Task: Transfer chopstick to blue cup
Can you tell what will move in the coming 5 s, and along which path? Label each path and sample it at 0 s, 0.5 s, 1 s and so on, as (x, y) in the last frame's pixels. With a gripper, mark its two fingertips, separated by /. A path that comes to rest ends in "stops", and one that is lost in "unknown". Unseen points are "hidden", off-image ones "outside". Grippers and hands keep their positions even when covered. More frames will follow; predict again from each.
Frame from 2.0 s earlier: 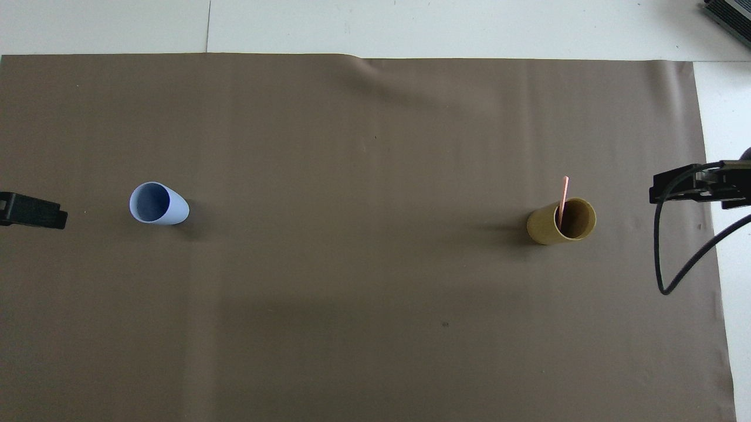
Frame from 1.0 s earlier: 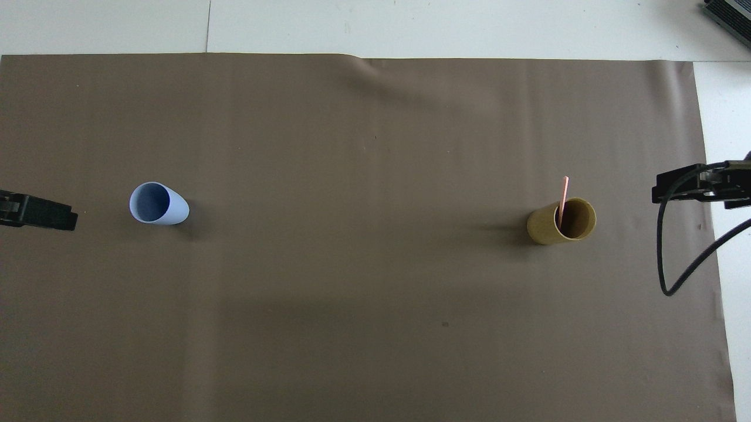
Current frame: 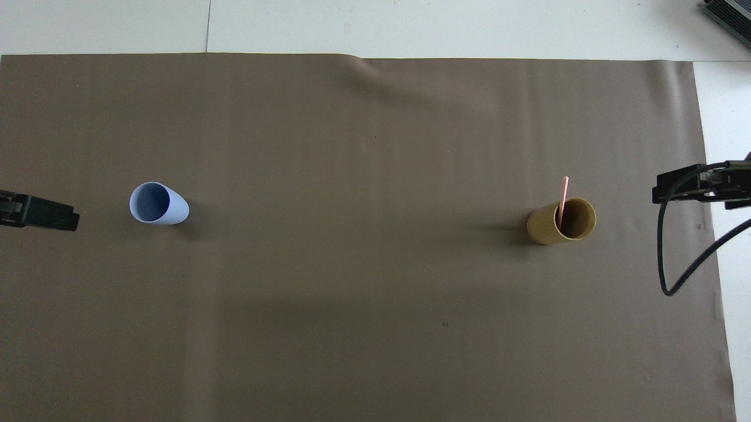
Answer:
blue cup: (158, 204) (158, 204) (158, 204) (158, 204) (158, 204) (158, 204) (159, 204) (192, 205) (273, 210) (327, 223) (344, 233)
robot's left gripper: (67, 222)/outside (71, 215)/outside (98, 194)/(33, 186) (110, 180)/(56, 178) (140, 190)/(96, 189) (154, 202)/(125, 201) (146, 205)/(144, 205) (186, 203)/(184, 203) (268, 213)/(266, 213) (319, 226)/(317, 226) (331, 236)/(328, 236)
robot's right gripper: (727, 200)/(659, 195) (728, 200)/(659, 195) (725, 199)/(658, 196) (725, 199)/(658, 196) (713, 176)/(648, 177) (662, 148)/(602, 161) (637, 146)/(584, 165) (633, 143)/(582, 164) (608, 142)/(566, 170) (580, 157)/(543, 185) (573, 154)/(542, 183)

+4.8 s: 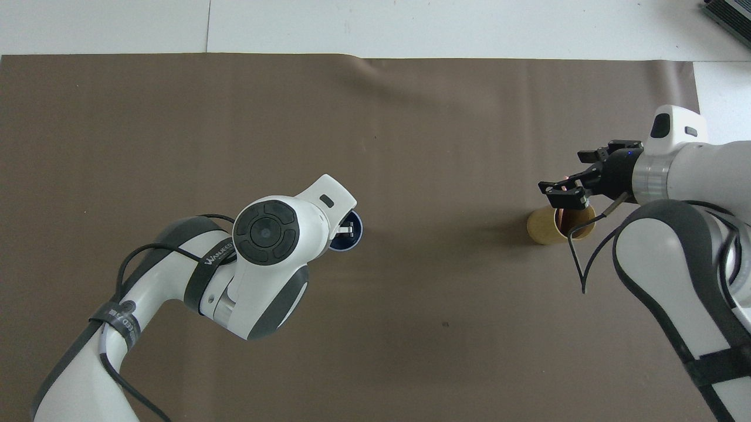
pink chopstick: (562, 207) (562, 207) (562, 207) (562, 207) (562, 207) (566, 208) (575, 208) (565, 210) (516, 216) (453, 207) (395, 190)
robot's left gripper: (328, 233)/(326, 233) (342, 235)/(319, 235) (325, 217)/(279, 218) (199, 197)/(143, 192) (81, 188)/(10, 183) (64, 201)/outside (66, 206)/outside (66, 211)/outside stops
robot's right gripper: (575, 154)/(541, 184) (563, 158)/(542, 178) (562, 161)/(547, 175) (560, 166)/(550, 175) (555, 168)/(552, 171) (559, 160)/(557, 163) (588, 155)/(585, 158) (567, 151)/(563, 153) (522, 161)/(518, 161) (458, 148)/(454, 147) (414, 144)/(410, 143)

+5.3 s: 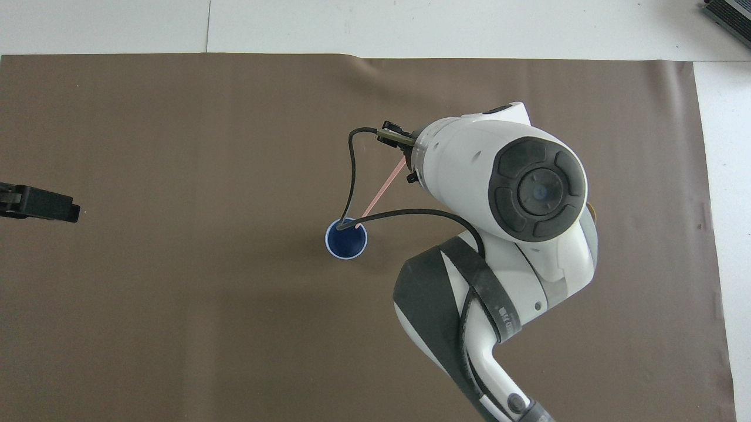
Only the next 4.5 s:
pink chopstick: (383, 190) (370, 197) (360, 205) (353, 213) stops
robot's left gripper: (68, 213)/outside (68, 213)/outside (70, 213)/outside (70, 213)/(0, 206) (70, 213)/(0, 206) (74, 218)/(4, 211) (72, 232)/(2, 225) stops
robot's right gripper: (413, 143)/(409, 141) (396, 151)/(392, 150) (380, 157)/(376, 156) (376, 171)/(365, 168) (400, 176)/(355, 163) (505, 149)/(448, 140) (608, 170)/(546, 161) (687, 193)/(621, 184) (713, 221)/(645, 212) (717, 228)/(650, 221)

